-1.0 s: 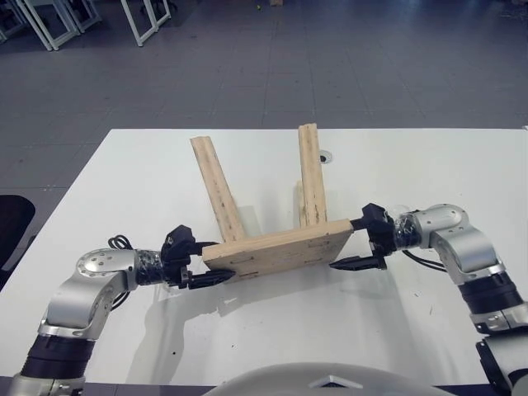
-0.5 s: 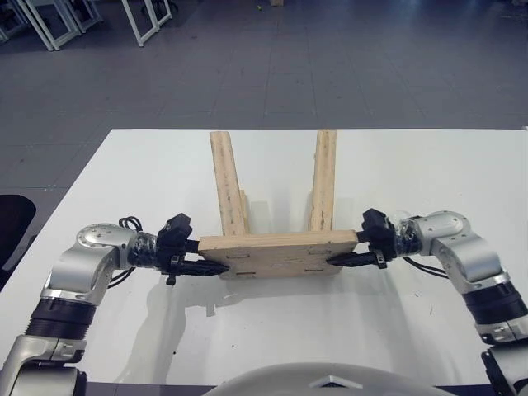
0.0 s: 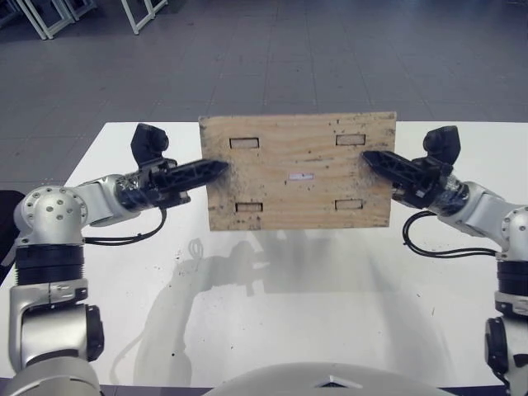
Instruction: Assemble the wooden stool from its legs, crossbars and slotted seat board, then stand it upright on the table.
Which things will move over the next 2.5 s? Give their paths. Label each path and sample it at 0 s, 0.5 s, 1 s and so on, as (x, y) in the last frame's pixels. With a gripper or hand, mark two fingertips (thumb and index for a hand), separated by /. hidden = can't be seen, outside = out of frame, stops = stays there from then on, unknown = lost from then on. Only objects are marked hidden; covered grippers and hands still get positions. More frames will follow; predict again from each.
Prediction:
wooden stool: (298, 172) (302, 148) (305, 125) stops
left gripper: (229, 166)/(227, 172) (232, 119)/(236, 137) (236, 73)/(245, 102) (212, 70)/(221, 99) (195, 131)/(229, 133) (214, 149)/(247, 153)
right gripper: (361, 154)/(363, 161) (364, 109)/(362, 130) (367, 64)/(361, 99) (407, 76)/(399, 106) (434, 147)/(389, 147) (422, 160)/(377, 160)
human hand: outside outside outside outside (58, 26)/(67, 29) (111, 30)/(120, 35)

